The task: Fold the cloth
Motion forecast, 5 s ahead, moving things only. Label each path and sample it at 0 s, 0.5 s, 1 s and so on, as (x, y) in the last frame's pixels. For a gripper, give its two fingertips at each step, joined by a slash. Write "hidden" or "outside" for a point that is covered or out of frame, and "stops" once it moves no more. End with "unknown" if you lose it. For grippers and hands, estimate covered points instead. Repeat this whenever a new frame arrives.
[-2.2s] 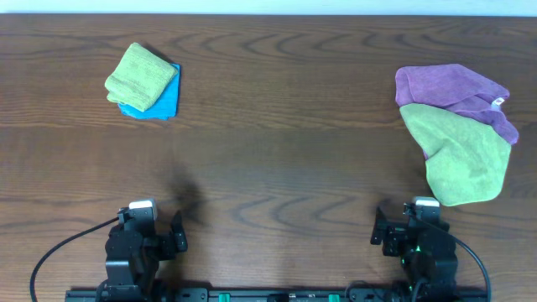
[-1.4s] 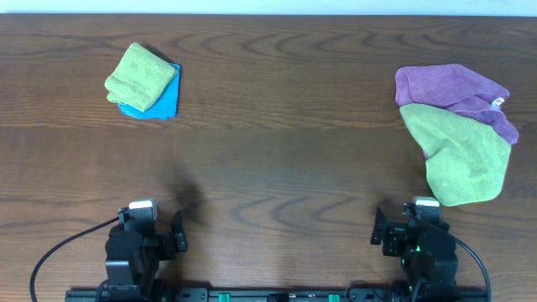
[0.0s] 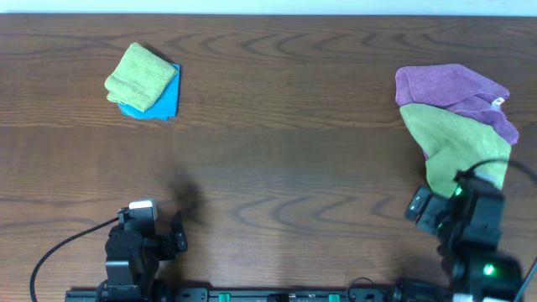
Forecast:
robot's right gripper: (420, 193)/(467, 214) (436, 180)/(482, 205) (420, 179)/(462, 198) (427, 177)/(467, 191) (432, 182)/(467, 197) (422, 192)/(451, 205) (426, 192)/(451, 202) (428, 196)/(448, 204) (434, 198)/(441, 201) (433, 200)/(433, 200) (426, 195)/(438, 199)

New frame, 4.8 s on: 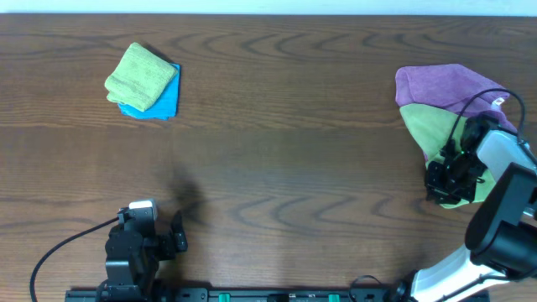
light green cloth: (458, 152) (459, 151) (460, 150) (461, 149) (461, 151) (458, 154) (408, 157) (334, 162) (306, 164) stops
robot's right gripper: (428, 199)/(434, 201) (417, 186)/(432, 191) (423, 174)/(442, 180) (429, 167)/(455, 173) (433, 172)/(459, 178) (446, 178)/(446, 178) (368, 162)/(368, 162) (279, 168)/(279, 168) (252, 170)/(266, 160) (303, 119)/(324, 113) (330, 124)/(351, 124)

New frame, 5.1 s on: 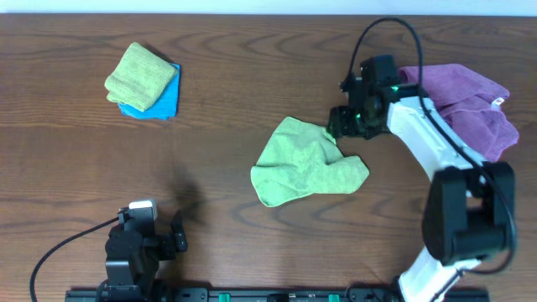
light green cloth: (305, 164) (304, 163) (309, 144) (317, 121) (317, 122) (317, 122) (317, 122) (315, 120) (310, 118) (300, 116) (290, 114)
robot's right gripper: (327, 130)/(348, 130) (328, 139)/(330, 139) (334, 97)/(334, 97) (330, 67)/(351, 63) (349, 126)/(371, 127) (350, 155)/(370, 156) (345, 149)/(361, 152) (348, 145)/(348, 145) (337, 120)/(337, 120) (302, 110)/(303, 110) (263, 129)/(271, 124)

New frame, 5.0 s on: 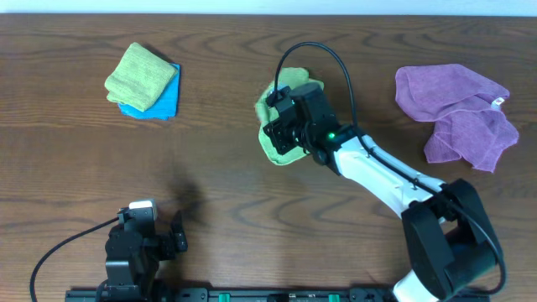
light green cloth: (290, 114) (286, 115) (285, 115) (285, 115) (285, 115) (285, 115) (285, 115) (288, 117) (293, 122) (308, 134) (326, 148)
robot's right gripper: (263, 129)/(271, 124) (251, 90)/(263, 82) (270, 105)/(283, 95) (273, 116)/(285, 106) (274, 118)/(285, 109) (276, 117)/(278, 116) (272, 122)/(280, 116) (275, 120)/(275, 120) (310, 113)/(310, 113) (365, 164)/(370, 164) (355, 158)/(386, 162)

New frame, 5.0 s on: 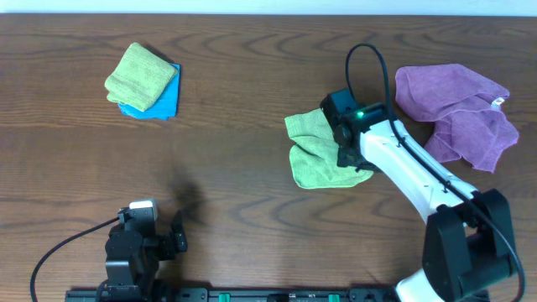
light green cloth: (326, 148) (326, 148) (326, 148) (326, 148) (326, 148) (326, 148) (326, 148) (326, 148) (326, 148) (316, 149) (294, 153)
robot's left gripper: (141, 215)/(181, 214) (141, 214)/(181, 214) (154, 205)/(192, 208) (180, 178)/(213, 183) (211, 150)/(236, 144) (258, 163)/(281, 149) (286, 179)/(308, 162) (294, 193)/(316, 172) (304, 189)/(316, 178) (293, 179)/(293, 179) (247, 178)/(247, 177)
robot's right gripper: (355, 158)/(386, 162) (349, 120)/(379, 126) (335, 122)/(362, 120) (357, 117)/(386, 116) (352, 130)/(381, 128) (350, 130)/(380, 127) (350, 130)/(380, 127) (350, 131)/(380, 128) (350, 133)/(380, 131) (350, 140)/(379, 139) (344, 170)/(372, 170)

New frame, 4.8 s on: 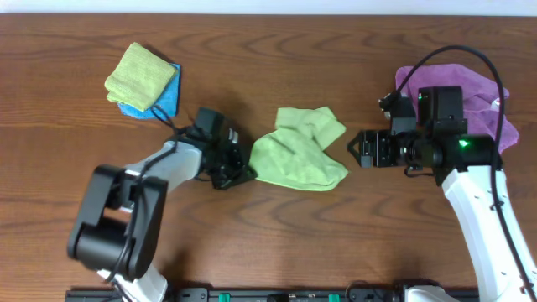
light green cloth: (300, 151) (285, 156) (283, 157) (281, 157) (281, 157) (282, 157) (284, 147) (285, 107) (287, 86) (321, 92) (321, 103)
robot's left gripper: (256, 175)/(257, 175) (244, 181)/(245, 181) (244, 182)/(244, 182) (244, 182)/(244, 182) (244, 182)/(245, 182) (244, 182)/(245, 182) (245, 179)/(246, 178) (237, 80)/(237, 80) (214, 51)/(215, 50) (220, 88)/(225, 85) (251, 108)/(252, 107)
robot's right gripper: (349, 147)/(380, 146) (337, 186)/(357, 189) (332, 172)/(350, 178) (320, 178)/(336, 183) (314, 176)/(332, 182) (320, 177)/(331, 181) (324, 159)/(324, 159) (339, 88)/(339, 88) (344, 48)/(344, 48) (343, 60)/(343, 60) (338, 87)/(338, 87)

